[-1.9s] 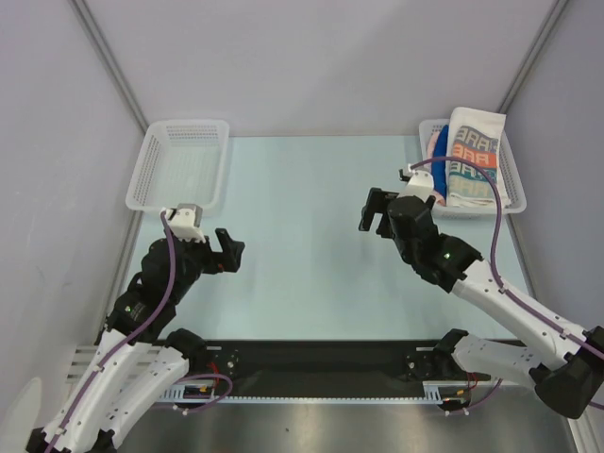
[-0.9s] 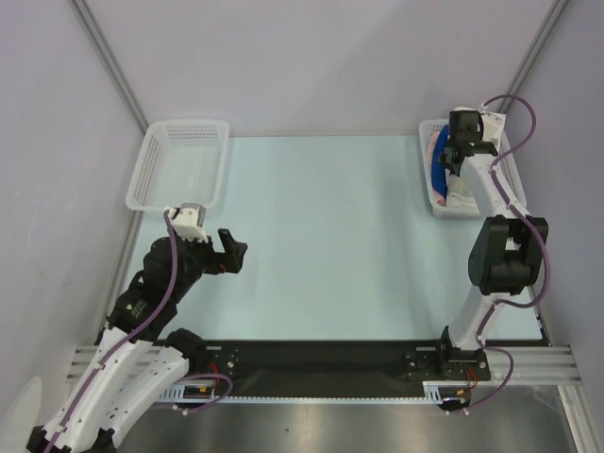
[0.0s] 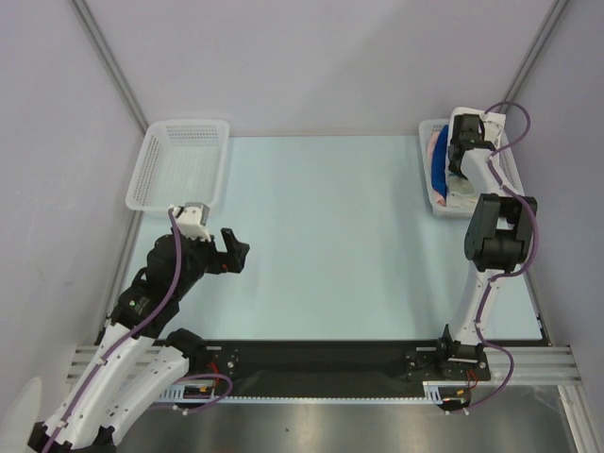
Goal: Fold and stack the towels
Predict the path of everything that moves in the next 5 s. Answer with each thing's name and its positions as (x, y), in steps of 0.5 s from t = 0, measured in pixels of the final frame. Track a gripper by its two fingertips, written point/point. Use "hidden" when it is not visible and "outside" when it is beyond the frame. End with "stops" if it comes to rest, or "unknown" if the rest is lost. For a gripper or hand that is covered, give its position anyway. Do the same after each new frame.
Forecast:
striped RABBIT towel: (474, 159) (456, 159) (362, 149) (365, 201) (351, 228) (351, 222) (352, 222) (351, 220) (351, 218) (349, 219) (346, 222)
robot's left gripper: (215, 242)/(247, 245) (215, 242)/(247, 245) (215, 242)/(247, 245) (217, 243)/(249, 245) (265, 257)/(292, 255) (312, 255)/(327, 254) (307, 257)/(320, 255) (308, 252)/(320, 251) (310, 252)/(316, 251) (312, 255)/(312, 255) (307, 249)/(307, 249)
robot's right gripper: (468, 175)/(468, 175) (474, 143)/(474, 143) (392, 108)/(392, 108) (368, 163)/(368, 163) (348, 198)/(348, 198) (360, 192)/(361, 192) (370, 201)/(387, 203) (391, 233)/(405, 237) (384, 235)/(395, 238) (391, 237)/(391, 237) (396, 226)/(397, 227)

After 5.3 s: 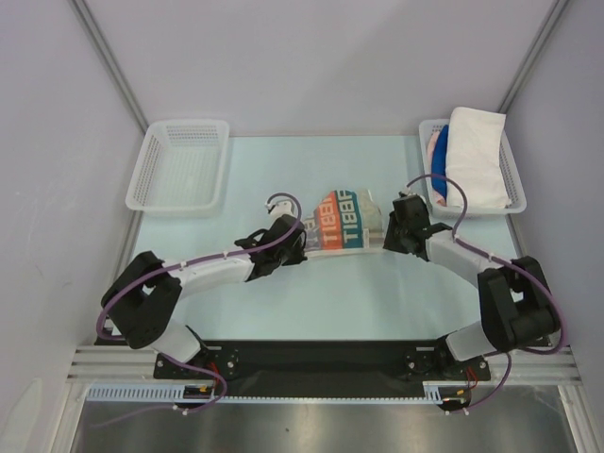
striped RABBIT towel: (343, 224) (342, 225) (341, 223) (342, 217) (343, 207) (333, 195) (335, 202) (334, 218) (322, 191) (331, 156) (322, 209)
robot's left gripper: (302, 251)/(302, 251) (300, 254)/(300, 254) (299, 255)/(299, 255) (299, 225)/(299, 225) (292, 172)/(292, 172) (270, 136)/(270, 136) (252, 148)/(252, 148) (267, 154)/(267, 154) (298, 102)/(298, 102) (285, 131)/(285, 131) (271, 251)/(271, 251)
robot's right gripper: (386, 244)/(391, 245) (378, 247)/(386, 249) (384, 248)/(384, 248) (387, 195)/(387, 195) (394, 145)/(394, 145) (402, 123)/(402, 123) (424, 132)/(424, 132) (412, 140)/(412, 140) (371, 105)/(371, 105) (379, 123)/(379, 123) (366, 254)/(366, 254)

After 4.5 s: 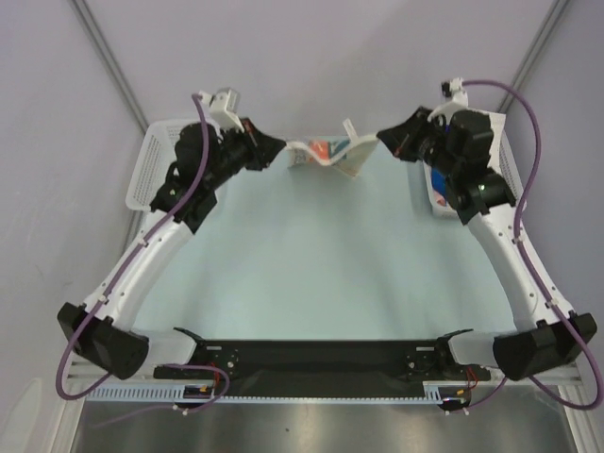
striped RABBIT towel: (331, 154) (322, 213) (320, 230) (317, 247) (316, 257) (317, 256) (319, 248) (320, 237) (320, 231) (322, 226) (322, 220)
robot's left gripper: (284, 141)/(284, 141) (270, 253)/(270, 253) (262, 276)/(262, 276) (262, 298)/(262, 298) (255, 306)/(255, 306) (264, 299)/(264, 299) (289, 254)/(289, 254) (289, 216)/(290, 216) (290, 200)/(291, 200) (291, 191)/(291, 190) (290, 182)/(290, 182)
robot's right gripper: (379, 133)/(379, 133) (366, 258)/(366, 258) (364, 285)/(364, 285) (363, 315)/(363, 315) (360, 332)/(360, 332) (368, 306)/(368, 306) (366, 278)/(366, 278) (359, 224)/(359, 224) (358, 203)/(358, 203) (365, 192)/(365, 192) (365, 187)/(365, 187)

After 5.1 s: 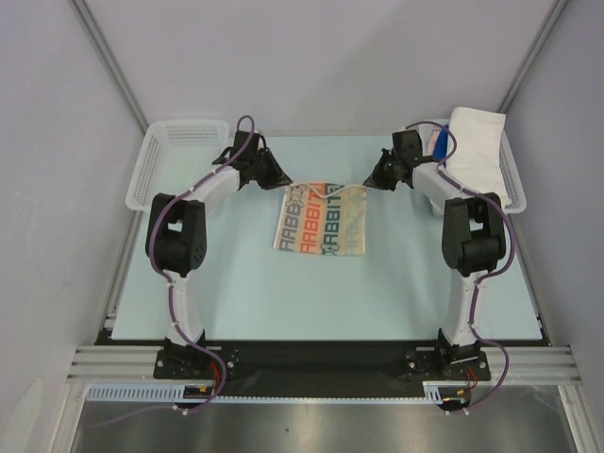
robot's left gripper: (290, 182)/(290, 182) (290, 173)/(290, 172) (279, 178)/(296, 166) (260, 214)/(279, 204) (261, 252)/(280, 244) (267, 245)/(283, 237) (274, 239)/(280, 236) (278, 238)/(278, 238) (279, 240)/(279, 240) (277, 250)/(285, 247) (288, 248)/(288, 248)
robot's right gripper: (366, 184)/(366, 184) (366, 171)/(366, 171) (359, 167)/(376, 177) (366, 206)/(384, 214) (360, 245)/(377, 250) (357, 242)/(373, 247) (358, 244)/(369, 247) (364, 245)/(366, 245) (370, 244)/(370, 244) (373, 250)/(373, 250) (372, 250)/(372, 250)

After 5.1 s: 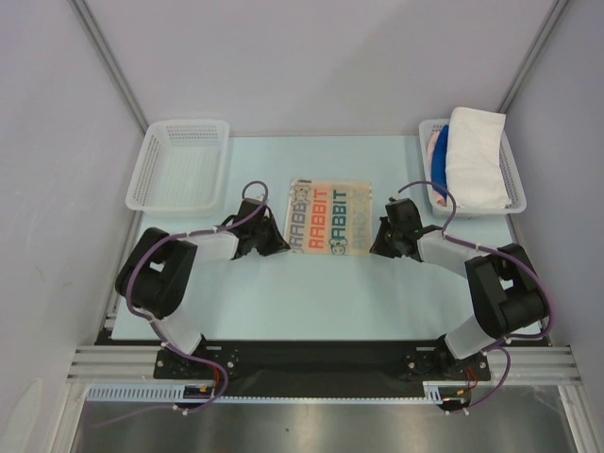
striped RABBIT towel: (329, 218) (327, 219) (327, 227) (318, 262) (314, 278) (314, 251) (313, 236) stops
robot's left gripper: (288, 247)/(288, 247) (283, 237)/(283, 237) (272, 205)/(272, 205) (264, 254)/(264, 254) (279, 237)/(279, 237) (287, 192)/(289, 191) (289, 183)/(296, 177) (299, 197)/(307, 191) (284, 186)/(293, 181) (284, 184)/(296, 182) (285, 191)/(296, 190)
robot's right gripper: (372, 250)/(372, 250) (373, 240)/(373, 240) (381, 201)/(381, 201) (378, 260)/(378, 260) (367, 233)/(367, 233) (354, 197)/(362, 201) (341, 190)/(347, 193) (337, 207)/(341, 210) (351, 204)/(356, 207) (366, 207)/(374, 210) (367, 210)/(375, 212)

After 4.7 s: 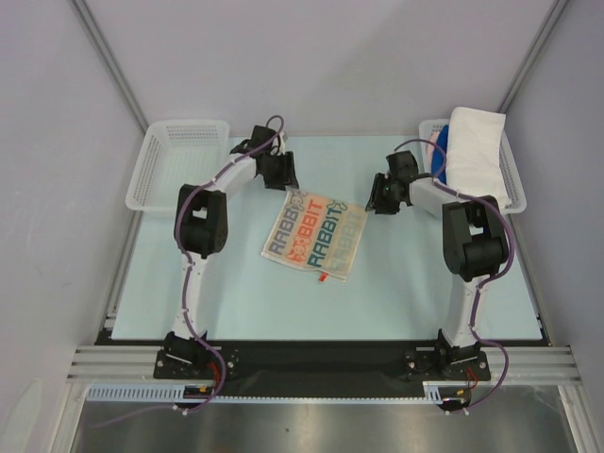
striped RABBIT towel: (315, 234) (316, 233) (316, 232) (319, 225) (321, 223) (320, 226) (319, 233) (318, 238) stops
robot's left gripper: (285, 189)/(298, 187) (287, 191)/(295, 190) (292, 191)/(292, 191) (287, 186)/(287, 186) (286, 180)/(286, 180) (280, 194)/(280, 194) (277, 205)/(277, 205) (273, 218)/(273, 218) (271, 223)/(271, 223) (270, 233)/(270, 233) (269, 234)/(269, 234)
robot's right gripper: (367, 209)/(375, 212) (366, 211)/(373, 213) (365, 209)/(365, 209) (367, 197)/(367, 197) (368, 191)/(368, 191) (365, 204)/(365, 204) (365, 217)/(365, 217) (364, 227)/(364, 227) (364, 233)/(364, 233) (362, 239)/(362, 239) (363, 244)/(363, 244)

